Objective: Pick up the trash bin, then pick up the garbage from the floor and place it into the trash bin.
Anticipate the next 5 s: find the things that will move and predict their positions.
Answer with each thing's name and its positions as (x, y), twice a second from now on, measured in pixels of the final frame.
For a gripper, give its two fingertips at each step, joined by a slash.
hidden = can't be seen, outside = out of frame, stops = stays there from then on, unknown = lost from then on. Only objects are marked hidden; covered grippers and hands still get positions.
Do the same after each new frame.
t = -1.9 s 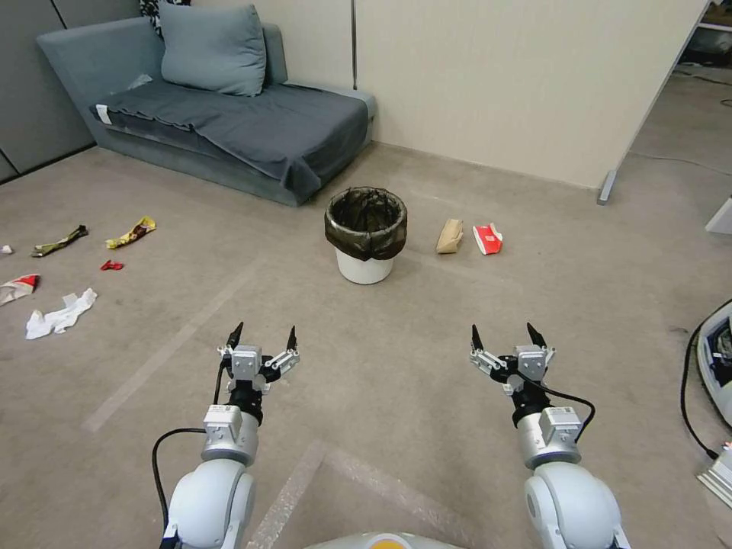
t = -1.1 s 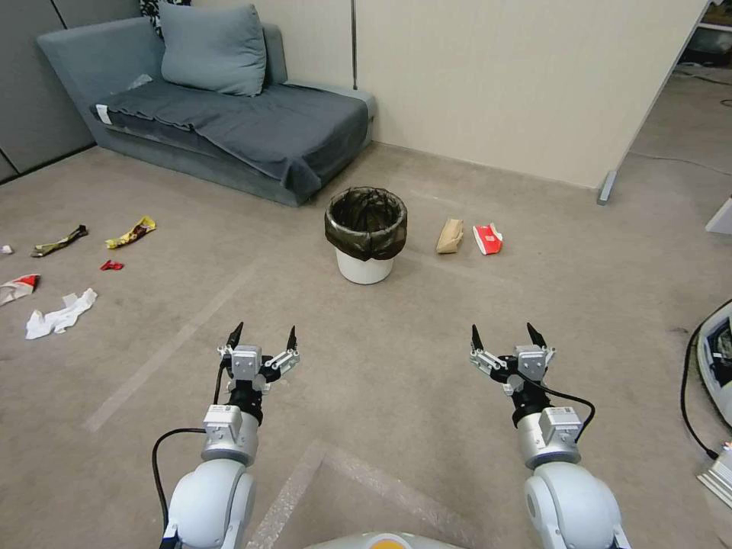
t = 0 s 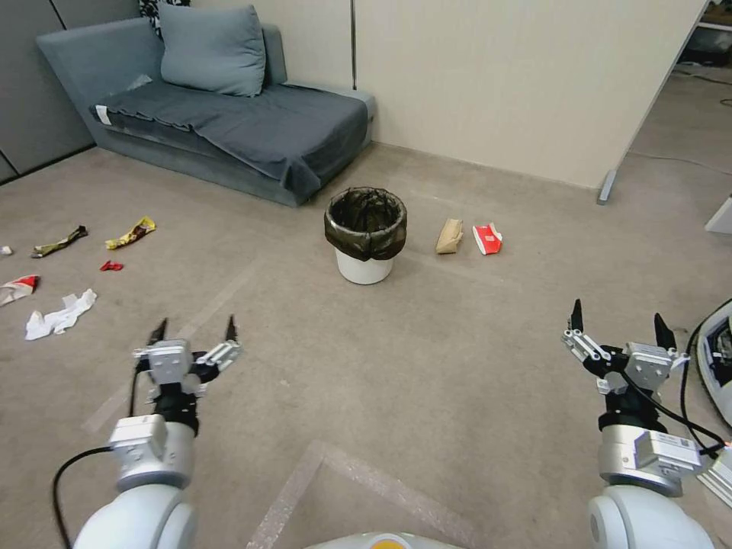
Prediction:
white trash bin with black liner: (366, 234) (366, 234) (366, 234) (366, 234) (366, 234) (366, 234) (364, 242) (364, 252) (363, 266) (362, 281) (361, 297)
flattened red paper cup: (487, 239) (487, 239) (487, 239) (487, 239) (487, 239) (487, 239) (489, 246) (493, 255) (496, 267) (501, 280) (506, 294)
brown paper bag: (451, 237) (451, 237) (451, 237) (451, 237) (451, 237) (451, 237) (451, 244) (453, 253) (456, 264) (459, 277) (462, 291)

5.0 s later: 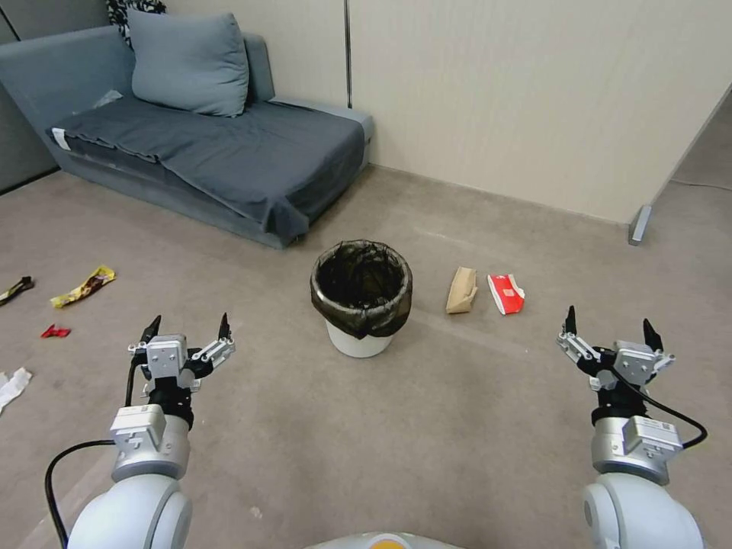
white trash bin with black liner: (361, 297) (360, 322) (360, 346) (361, 355) stops
flattened red paper cup: (506, 294) (513, 315) (522, 335) (526, 342) stops
brown paper bag: (462, 291) (467, 311) (473, 331) (476, 339) stops
robot's left gripper: (158, 319)/(224, 315) (158, 320)/(224, 315) (156, 319)/(222, 314) (181, 322)/(242, 322) (238, 314)/(290, 319) (254, 308)/(303, 313) (285, 323)/(332, 330) (300, 326)/(344, 335) (280, 315)/(324, 321) (273, 320)/(315, 323) (281, 324)/(322, 327)
robot's right gripper: (646, 322)/(573, 308) (645, 322)/(573, 309) (642, 322)/(571, 309) (648, 326)/(576, 312) (638, 327)/(568, 315) (641, 323)/(571, 313) (657, 330)/(583, 318) (661, 335)/(585, 321) (650, 335)/(578, 321) (643, 335)/(572, 322) (642, 338)/(572, 325)

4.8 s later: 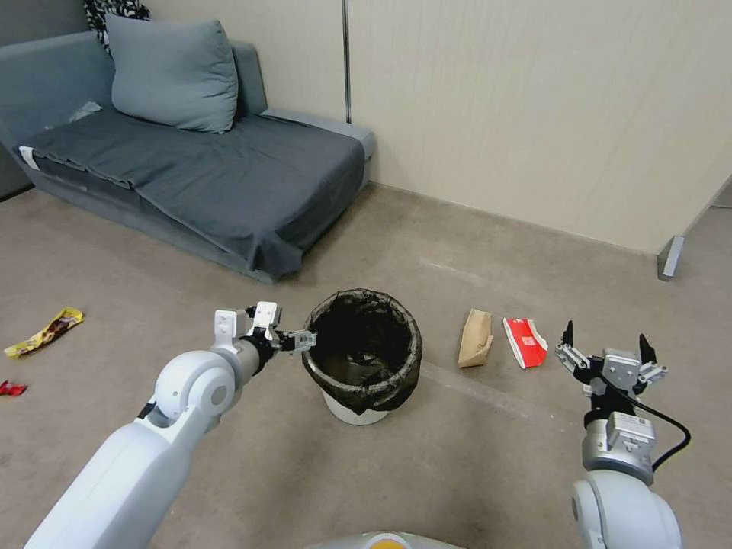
white trash bin with black liner: (361, 356) (361, 356) (361, 356) (361, 356) (360, 367) (356, 361) (351, 351) (347, 348) (350, 358) (353, 366) (355, 371)
robot's left gripper: (278, 323)/(319, 327) (282, 328)/(323, 331) (284, 339)/(324, 341) (303, 344)/(323, 345) (311, 344)/(314, 344) (309, 344)/(311, 344) (303, 309)/(306, 309) (293, 298)/(297, 299) (296, 295)/(299, 296) (296, 309)/(299, 310) (299, 309)/(302, 310)
robot's right gripper: (642, 336)/(572, 323) (642, 338)/(572, 325) (640, 340)/(571, 327) (639, 339)/(570, 326) (640, 341)/(571, 328) (639, 340)/(570, 327) (638, 340)/(569, 328) (638, 335)/(569, 323) (640, 321)/(569, 313) (633, 315)/(563, 310) (629, 313)/(559, 307)

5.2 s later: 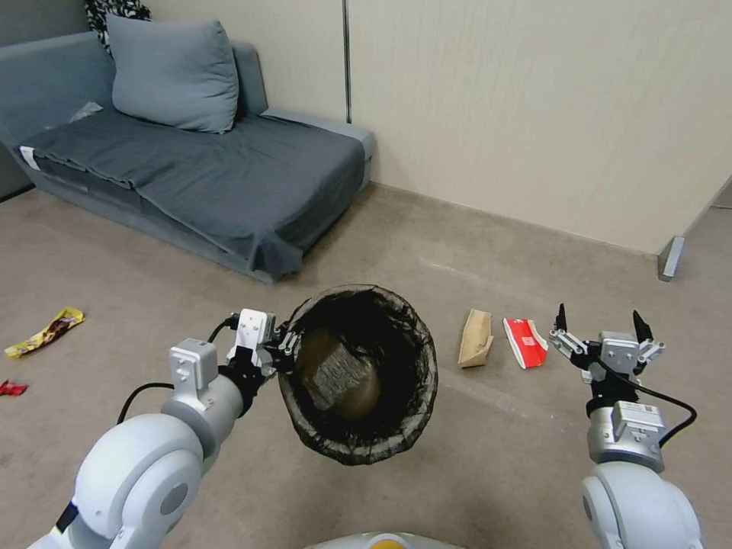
white trash bin with black liner: (358, 374) (358, 368) (357, 365) (356, 363) (356, 360) (356, 360) (349, 359) stops
flattened red paper cup: (526, 343) (526, 343) (528, 348) (530, 353) (532, 359) (539, 372) stops
brown paper bag: (476, 340) (476, 340) (478, 344) (480, 349) (480, 355) (485, 368) stops
robot's left gripper: (301, 317)/(305, 317) (300, 308)/(303, 309) (294, 306)/(298, 307) (295, 303)/(298, 303) (296, 302)/(299, 302) (296, 302)/(300, 302) (289, 303)/(292, 303) stops
robot's right gripper: (635, 313)/(563, 306) (634, 314)/(562, 307) (627, 315)/(558, 308) (626, 313)/(557, 307) (622, 313)/(555, 307) (619, 315)/(553, 310) (586, 309)/(532, 307) (553, 325)/(509, 325) (574, 354)/(531, 355) (565, 360)/(524, 361) (557, 361)/(518, 363)

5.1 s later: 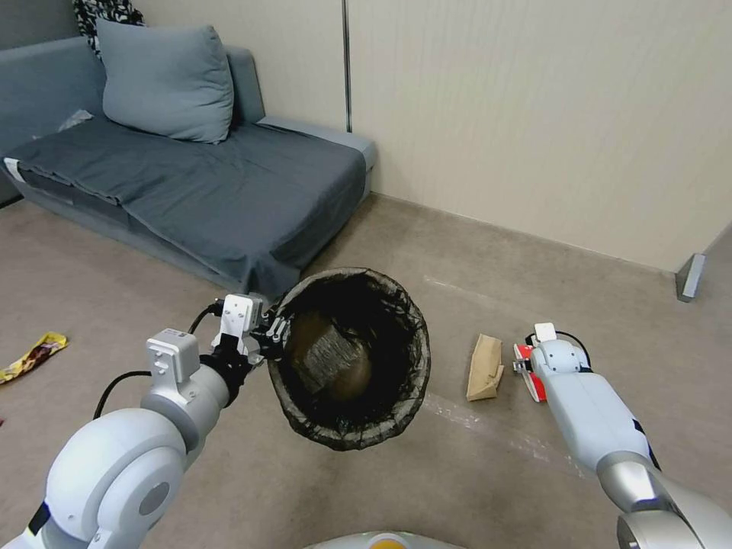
white trash bin with black liner: (349, 358) (349, 359) (349, 359) (349, 358) (343, 356) (338, 352) (340, 348) (341, 345) stops
flattened red paper cup: (539, 372) (542, 372) (548, 374) (555, 373) (601, 334) (553, 235) (432, 172) (366, 232) (360, 270) (345, 287) (345, 297)
robot's right gripper: (559, 363)/(520, 364) (554, 369)/(531, 369) (548, 370)/(547, 370) (550, 370)/(550, 370) (618, 331)/(618, 331) (567, 222)/(567, 222) (440, 152)/(440, 152) (366, 219)/(366, 219) (371, 262)/(371, 262) (349, 277)/(349, 277) (362, 276)/(344, 283)

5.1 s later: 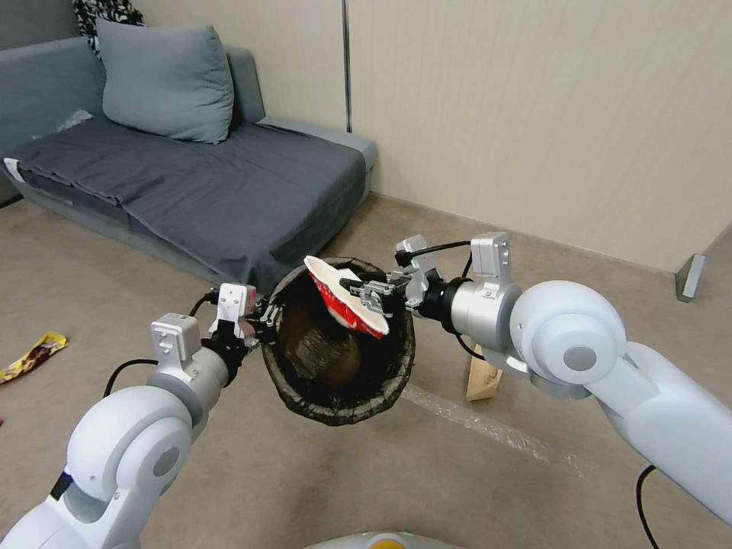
flattened red paper cup: (345, 298) (334, 336) (334, 345) (331, 340) (328, 341) stops
robot's right gripper: (364, 275)/(343, 283) (394, 256)/(348, 268) (492, 188)/(440, 192) (523, 240)/(478, 237) (497, 298)/(458, 292) (486, 325)/(449, 318) (511, 339)/(474, 332) (510, 355)/(473, 347) (522, 369)/(485, 361) (502, 368)/(483, 364) (492, 360)/(492, 360)

